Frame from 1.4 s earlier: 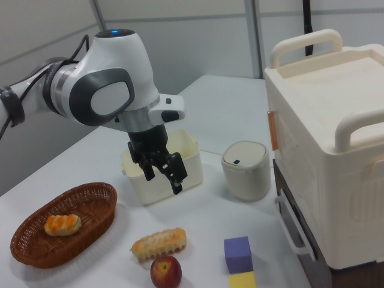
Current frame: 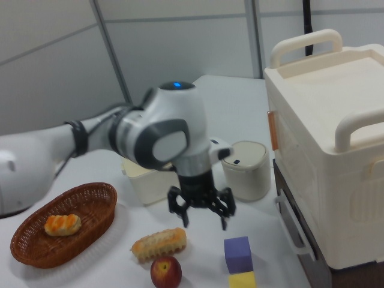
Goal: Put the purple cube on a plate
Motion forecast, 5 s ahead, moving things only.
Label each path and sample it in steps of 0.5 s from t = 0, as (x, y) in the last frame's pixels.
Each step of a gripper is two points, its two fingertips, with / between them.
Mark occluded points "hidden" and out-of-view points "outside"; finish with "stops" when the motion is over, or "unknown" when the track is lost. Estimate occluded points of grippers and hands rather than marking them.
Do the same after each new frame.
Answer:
gripper: (224, 228)/(189, 226) (246, 241)/(212, 241) (252, 248)/(218, 248) (255, 254)/(221, 253) (253, 253)/(232, 252) (249, 247)/(226, 244) outside outside outside outside/(237, 282) (214, 217)/(186, 206)

